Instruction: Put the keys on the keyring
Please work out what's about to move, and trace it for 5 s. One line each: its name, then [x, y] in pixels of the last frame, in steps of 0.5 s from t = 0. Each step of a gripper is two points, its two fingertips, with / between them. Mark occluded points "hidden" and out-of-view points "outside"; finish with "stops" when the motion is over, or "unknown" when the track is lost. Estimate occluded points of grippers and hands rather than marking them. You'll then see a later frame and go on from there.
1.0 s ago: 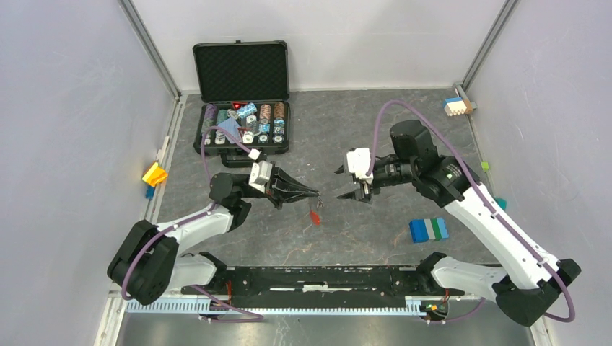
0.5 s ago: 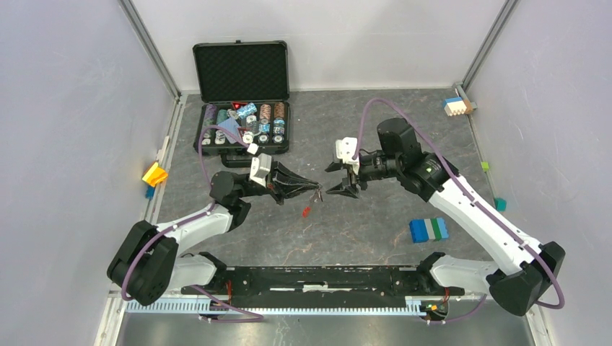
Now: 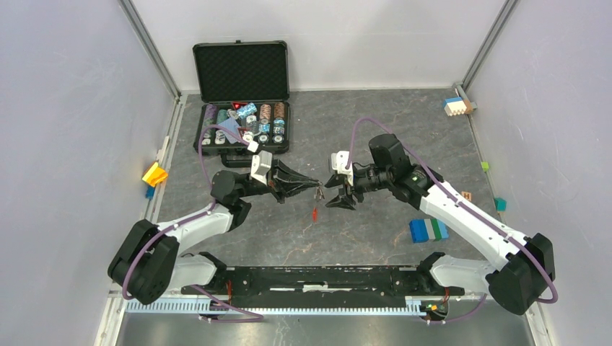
metal keyring holder with red handle: [317, 204] [316, 202] [319, 201] [324, 200] [320, 202] [327, 199] [326, 185] [312, 192] [314, 197] [322, 192] [324, 190]
robot's left gripper: [319, 182]/[319, 182] [319, 180]/[319, 180] [319, 180]/[319, 180] [319, 182]/[319, 182] [321, 184]/[321, 184] [322, 181]/[323, 186] [316, 162]/[318, 189] [269, 153]/[287, 172] [256, 161]/[275, 180] stops
robot's right gripper: [326, 204]/[325, 186] [322, 199]/[321, 184] [320, 193]/[320, 188] [326, 187]/[326, 187] [332, 184]/[332, 184] [332, 176]/[332, 176] [336, 159]/[336, 159] [314, 173]/[314, 173] [342, 175]/[342, 175] [357, 169]/[357, 169] [359, 170]/[359, 169]

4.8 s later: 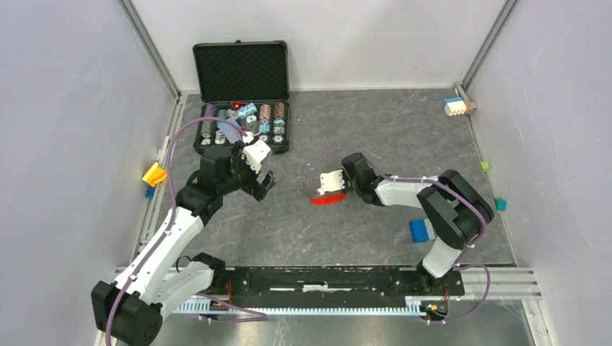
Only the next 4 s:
robot's left gripper: [256, 163]/[274, 181] [257, 165]/[275, 184] [256, 163]/[275, 182] [233, 158]/[257, 172] [209, 164]/[236, 175] [208, 175]/[236, 183] [211, 175]/[238, 184] [212, 168]/[240, 178] [216, 151]/[245, 160]
robot's right gripper: [360, 168]/[360, 168] [362, 172]/[362, 171] [366, 177]/[364, 153] [390, 167]/[400, 142] [392, 173]/[413, 153] [396, 180]/[420, 164] stops

